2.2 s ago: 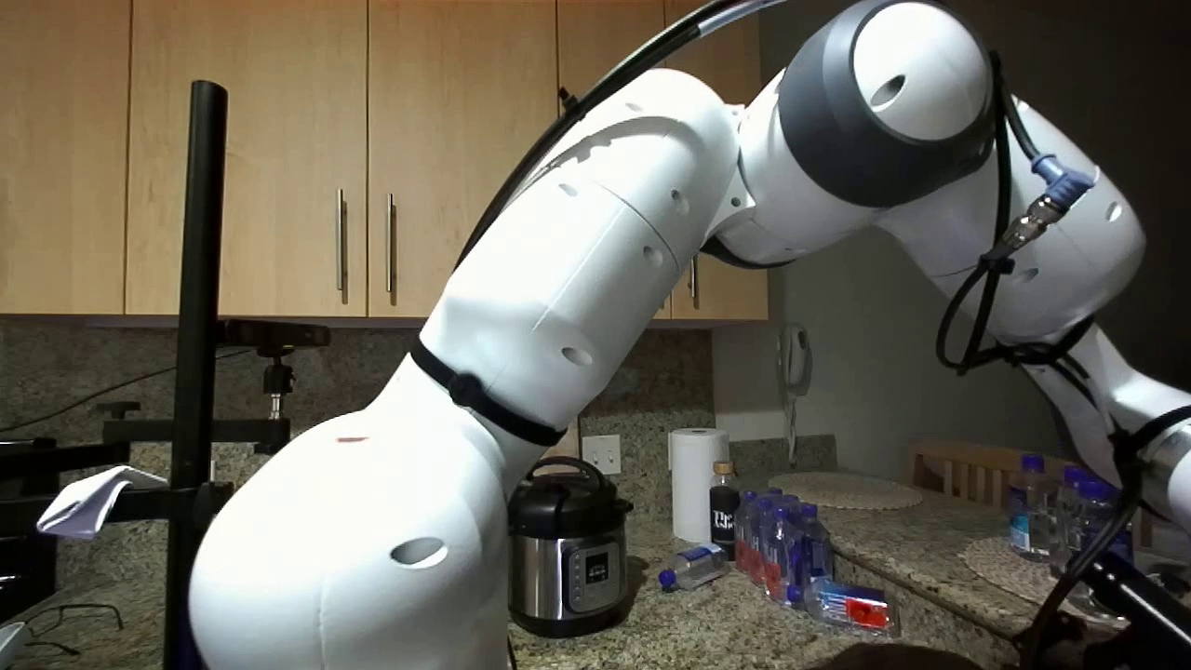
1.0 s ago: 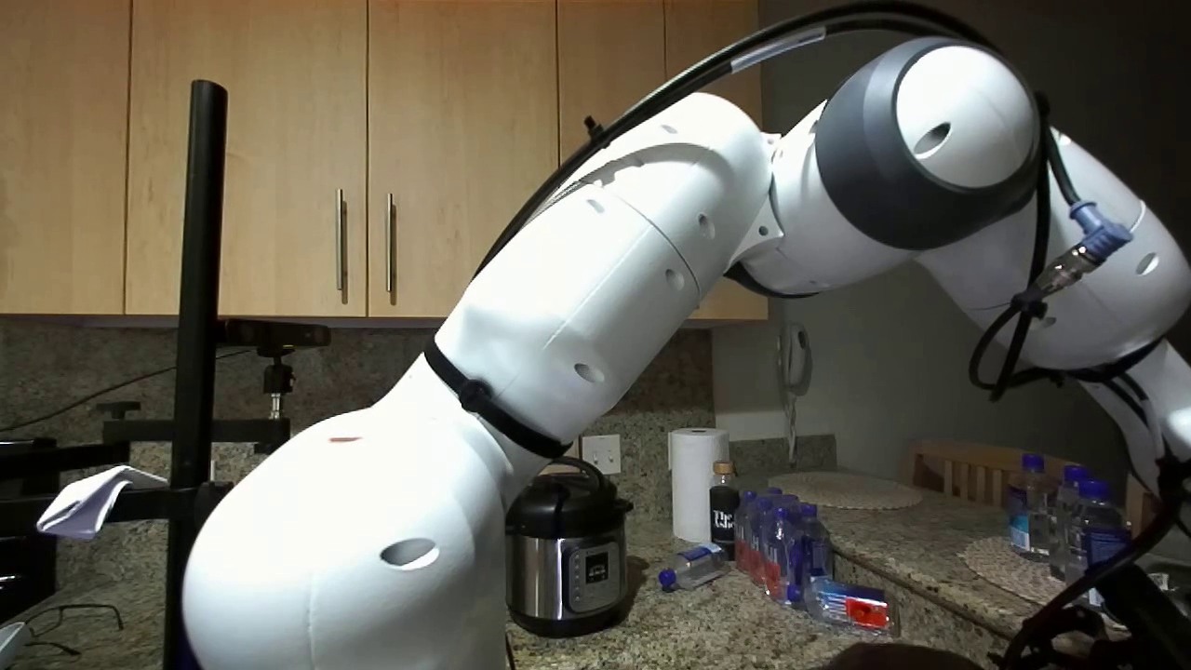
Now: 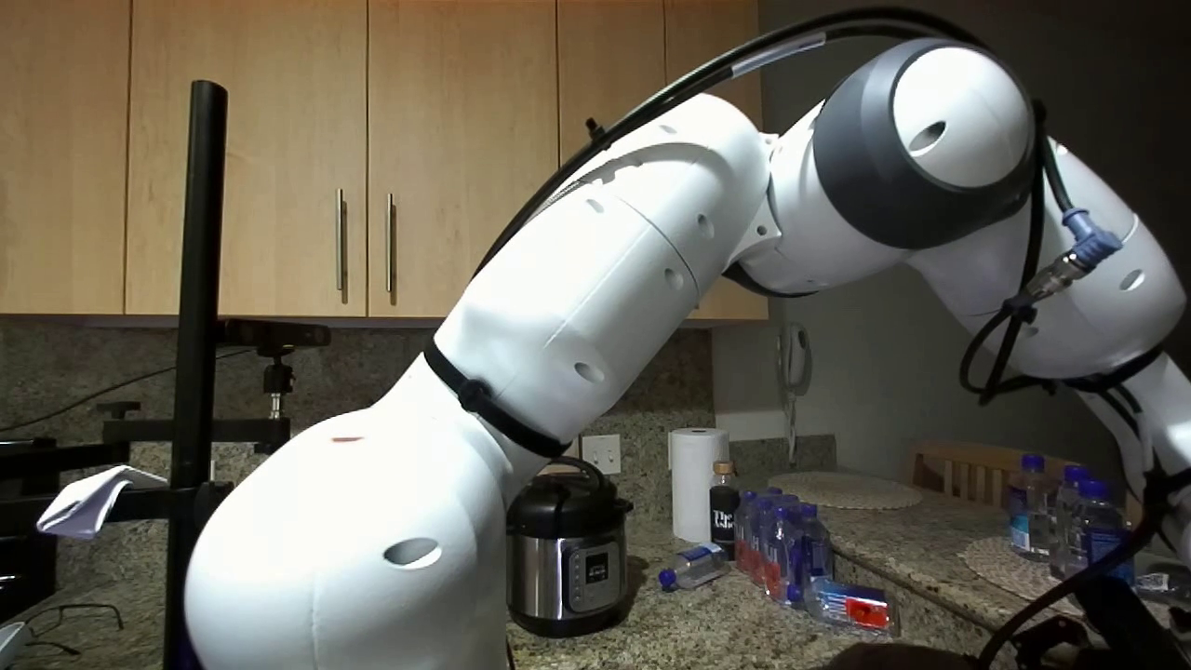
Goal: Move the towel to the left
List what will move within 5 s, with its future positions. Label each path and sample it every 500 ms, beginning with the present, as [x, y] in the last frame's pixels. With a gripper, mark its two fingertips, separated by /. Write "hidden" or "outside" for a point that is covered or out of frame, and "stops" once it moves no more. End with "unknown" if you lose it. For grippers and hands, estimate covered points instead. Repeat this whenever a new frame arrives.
dark grey towel: [893, 661] [894, 661] [903, 661] [930, 650] [918, 630] [901, 613] [862, 612] [831, 628] [813, 639] [798, 627] [784, 615]
gripper: outside outside outside [983, 643]/[979, 634] [939, 580]/[935, 574] [872, 547]/[869, 541] [822, 548]/[819, 543] [778, 586]/[774, 583] [790, 635]/[784, 632] [793, 633]/[788, 630] [761, 587]/[756, 584]

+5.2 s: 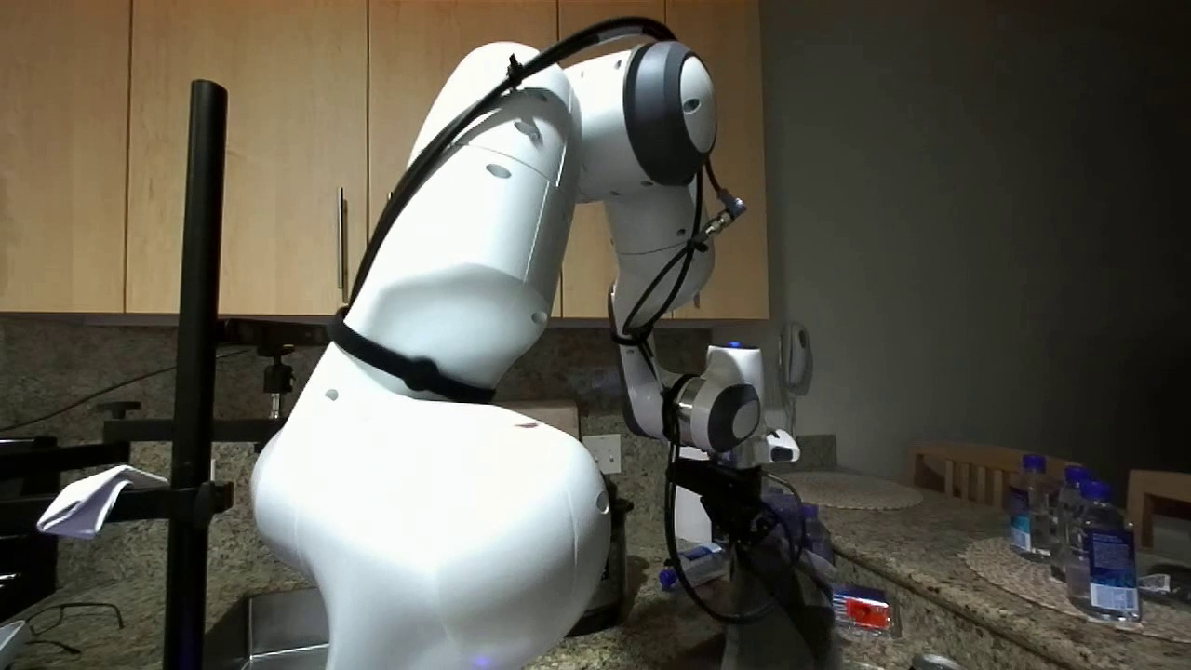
dark grey towel: [778, 610] [738, 589] [732, 595] [735, 608] [738, 617] stops
gripper: [741, 560]/[737, 558] [718, 520]/[715, 518] [726, 512]/[724, 510] [749, 559]/[746, 558] [755, 587]/[751, 586] [766, 591]/[746, 588] [773, 571]/[741, 565] [769, 539]/[738, 534] [750, 515]/[723, 507] [735, 500]/[710, 490] [734, 502]/[709, 492]

